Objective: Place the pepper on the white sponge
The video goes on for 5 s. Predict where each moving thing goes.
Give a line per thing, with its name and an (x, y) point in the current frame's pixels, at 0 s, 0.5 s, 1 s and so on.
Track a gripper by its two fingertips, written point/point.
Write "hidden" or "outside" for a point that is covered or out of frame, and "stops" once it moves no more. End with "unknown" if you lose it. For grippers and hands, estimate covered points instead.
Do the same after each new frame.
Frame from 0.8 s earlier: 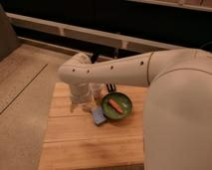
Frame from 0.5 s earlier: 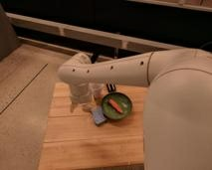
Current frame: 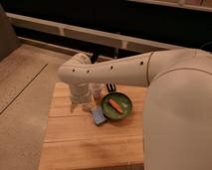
robot's right gripper: (74, 112)/(94, 110) (74, 112)/(94, 110) (74, 112)/(94, 110) (74, 112)/(94, 110) (73, 103)/(92, 96) (82, 91)/(99, 83) (92, 97)/(109, 89) (102, 97)/(119, 91) (103, 97)/(119, 92) (105, 97)/(121, 93) (105, 99)/(121, 94)

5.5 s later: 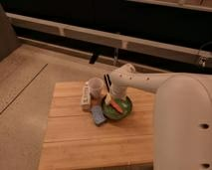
orange pepper: (116, 106) (117, 105) (117, 104) (115, 102) (107, 98) (104, 100) (103, 107) (102, 112) (99, 111) (99, 111) (101, 112)
robot's right gripper: (106, 104)/(121, 99) (108, 106)/(121, 104) (114, 105)/(117, 105) (114, 96)/(115, 96) (106, 92)/(108, 92) (98, 99)/(99, 98) (99, 108)/(100, 107) (100, 110)/(102, 110) (97, 109)/(98, 108) (96, 110)/(98, 109) (95, 113)/(107, 109)

